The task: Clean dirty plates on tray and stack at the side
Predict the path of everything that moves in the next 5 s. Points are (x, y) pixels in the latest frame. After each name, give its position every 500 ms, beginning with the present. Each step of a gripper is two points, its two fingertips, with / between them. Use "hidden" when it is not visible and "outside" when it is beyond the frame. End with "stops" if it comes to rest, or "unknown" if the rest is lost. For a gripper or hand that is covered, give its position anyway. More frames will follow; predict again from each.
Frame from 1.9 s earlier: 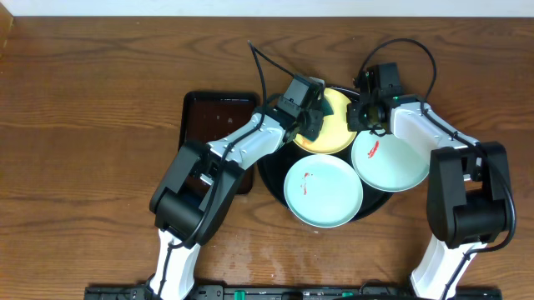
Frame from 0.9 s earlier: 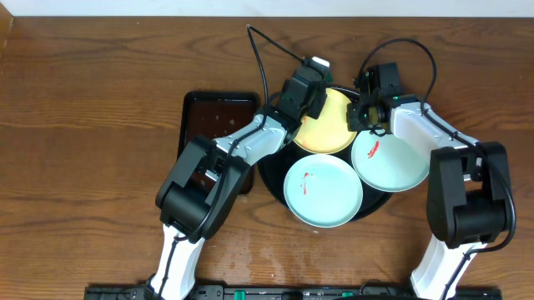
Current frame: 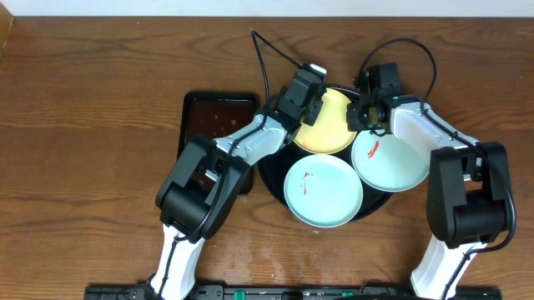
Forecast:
yellow plate: (324, 121) (322, 121) (321, 121) (321, 121) (321, 121) (321, 120) (321, 116) (323, 108) (327, 102) (330, 101) (333, 100)
green and yellow sponge: (315, 107) (319, 117) (329, 131) (297, 120) (268, 112) (250, 122) (237, 123) (229, 124) stops
robot's left gripper: (315, 89)/(317, 90) (317, 105)/(319, 106) (330, 117)/(331, 119) (305, 97)/(308, 98) (272, 101)/(274, 101) (258, 111)/(260, 111) (240, 109)/(243, 109) (233, 111)/(235, 111) stops
robot's right gripper: (356, 117)/(356, 117) (355, 117)/(355, 117) (355, 117)/(355, 117) (354, 118)/(356, 117) (354, 117)/(356, 117) (355, 115)/(355, 115) (358, 101)/(358, 101) (355, 91)/(355, 91) (358, 83)/(358, 83) (341, 87)/(341, 87) (342, 88)/(342, 88)

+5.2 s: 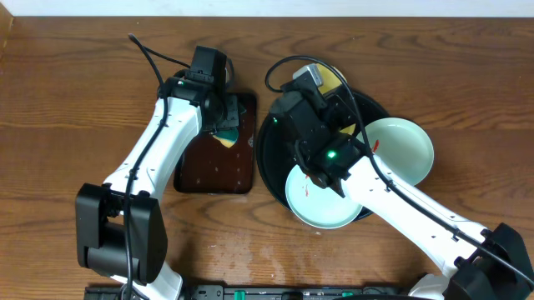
yellow plate: (334, 100) (333, 100) (332, 99) (347, 94) (442, 98) (491, 122) (480, 137) stops
robot's right gripper: (345, 87)/(345, 87) (348, 83)/(348, 83) (344, 83)/(344, 83) (384, 81)/(384, 81) (498, 102)/(498, 102) outside (506, 155)/(515, 165) (502, 123)/(519, 138) (422, 145)/(440, 150) (432, 159)/(444, 165) (425, 161)/(433, 165)

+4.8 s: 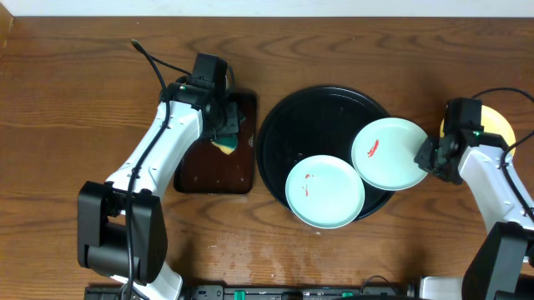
mint green plate: (392, 153) (391, 152) (386, 136) (376, 113) (365, 116) (353, 120) (346, 122) stops
green and yellow sponge: (227, 133) (227, 131) (227, 130) (228, 127) (229, 119) (231, 112) (231, 102) (239, 93) (286, 97) (295, 94) (315, 105)
robot's left gripper: (232, 119)/(235, 119) (233, 118)/(235, 118) (233, 117)/(235, 117) (233, 115)/(236, 115) (234, 113)/(236, 113) (235, 107)/(237, 106) (233, 86)/(235, 86) (244, 78)/(247, 78) (293, 83)/(295, 83) (302, 81)/(305, 81) (324, 95)/(326, 96)
robot's right gripper: (428, 162)/(436, 167) (426, 167)/(428, 169) (427, 150)/(427, 150) (396, 114)/(396, 114) (382, 121)/(382, 121) (382, 122)/(382, 122) (382, 122)/(382, 122) (382, 122)/(382, 122) (382, 122)/(382, 122) (376, 119)/(390, 120) (377, 119)/(389, 119)

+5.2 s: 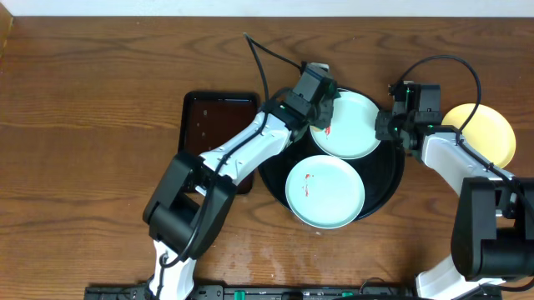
green and yellow sponge: (323, 109) (329, 107) (336, 114) (334, 116) (332, 119) (330, 117) (332, 107) (335, 97) (334, 105) (342, 115) (311, 114)
robot's left gripper: (330, 99)/(332, 99) (337, 96)/(340, 97) (344, 104)/(346, 105) (340, 106)/(342, 106) (333, 109)/(335, 110) (340, 111)/(342, 111) (352, 108)/(354, 109) (345, 90)/(347, 90) (340, 99)/(342, 99) (348, 118)/(350, 119) (346, 89)/(348, 89)

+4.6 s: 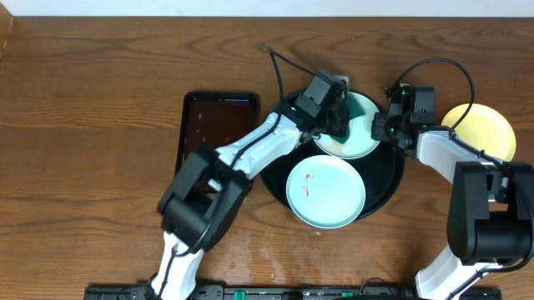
mint green plate: (346, 125) (346, 125) (345, 125) (347, 122) (347, 117) (331, 104) (321, 93) (322, 93) (324, 100) (325, 110) (380, 116)
green and yellow sponge: (344, 118) (303, 113) (257, 112) (218, 118) (214, 118) stops
robot's left gripper: (354, 115)/(356, 115) (333, 94)/(335, 94) (255, 102)/(257, 102) (223, 104)/(225, 104) (219, 106)/(222, 105) stops
robot's right gripper: (380, 121)/(380, 121) (379, 122)/(380, 122) (379, 122)/(379, 122) (380, 117)/(380, 117) (382, 107)/(382, 107) (353, 81)/(353, 81) (337, 77)/(337, 77) (338, 78)/(338, 78) (339, 81)/(339, 81) (343, 99)/(343, 99) (412, 99)/(412, 99)

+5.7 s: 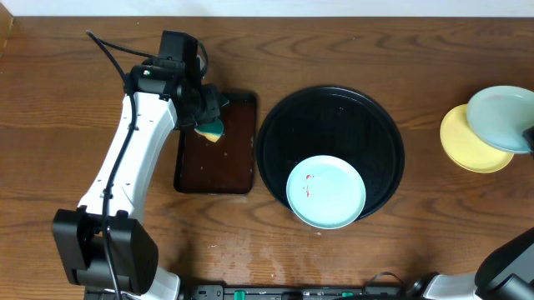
mint green plate: (506, 119) (496, 131) (481, 136) stops
mint green plate: (325, 192) (325, 192) (325, 192) (325, 192) (325, 192) (325, 192) (325, 192) (325, 192) (321, 193) (324, 177) (334, 152)
robot's right gripper: outside (525, 156)/(525, 156) (508, 148)/(515, 159) (462, 134)/(474, 146) (367, 156)/(377, 158) (358, 187)/(365, 188) (362, 196)/(367, 196) (359, 203)/(366, 205) (358, 209)/(358, 209) (357, 167)/(357, 167) (376, 145)/(376, 145)

